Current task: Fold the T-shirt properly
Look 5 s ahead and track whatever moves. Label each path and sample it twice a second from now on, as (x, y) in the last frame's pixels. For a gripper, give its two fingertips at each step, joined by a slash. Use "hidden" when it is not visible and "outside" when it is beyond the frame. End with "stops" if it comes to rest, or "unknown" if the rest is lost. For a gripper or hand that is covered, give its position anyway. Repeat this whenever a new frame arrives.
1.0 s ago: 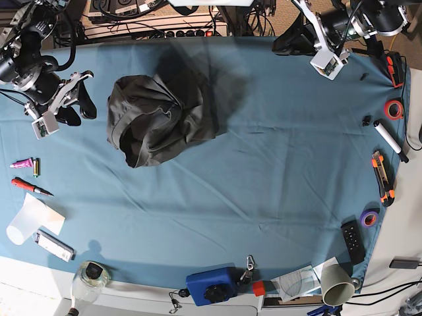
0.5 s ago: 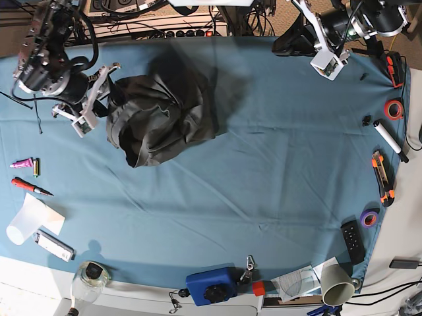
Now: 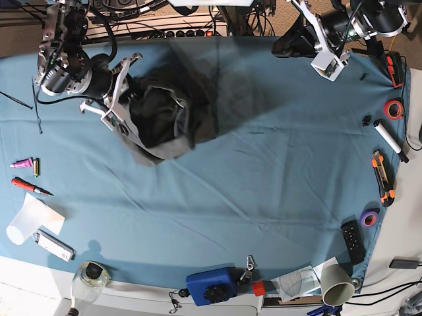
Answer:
dark grey T-shirt: (167, 116) (174, 113) (179, 111) (187, 106) (187, 103) (186, 103) (186, 101) (187, 96) stops
robot's left gripper: (275, 54)/(274, 54) (270, 58)/(269, 57) (269, 58)/(268, 57) (269, 55)/(268, 54) (271, 58)/(271, 58) (283, 78)/(282, 78) (283, 79)/(283, 79) (283, 79)/(283, 79) (284, 79)/(283, 78) (327, 83)/(326, 83) (336, 40)/(336, 39)
robot's right gripper: (139, 87)/(138, 88) (150, 86)/(149, 88) (173, 81)/(171, 84) (201, 82)/(200, 86) (179, 125)/(176, 128) (170, 117)/(169, 118) (186, 106)/(185, 107) (193, 90)/(193, 91) (181, 84)/(180, 85) (132, 85)/(131, 85) (107, 31)/(106, 32)

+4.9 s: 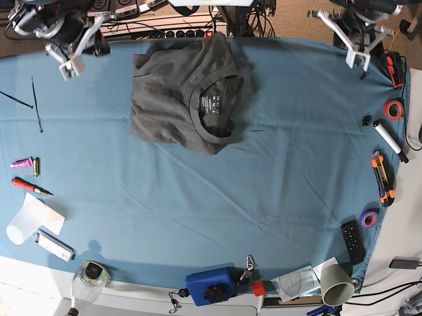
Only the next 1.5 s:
robot's left gripper: (337, 48)/(336, 48) outside outside outside
robot's right gripper: (107, 45)/(106, 46) outside outside (142, 1)/(142, 1)

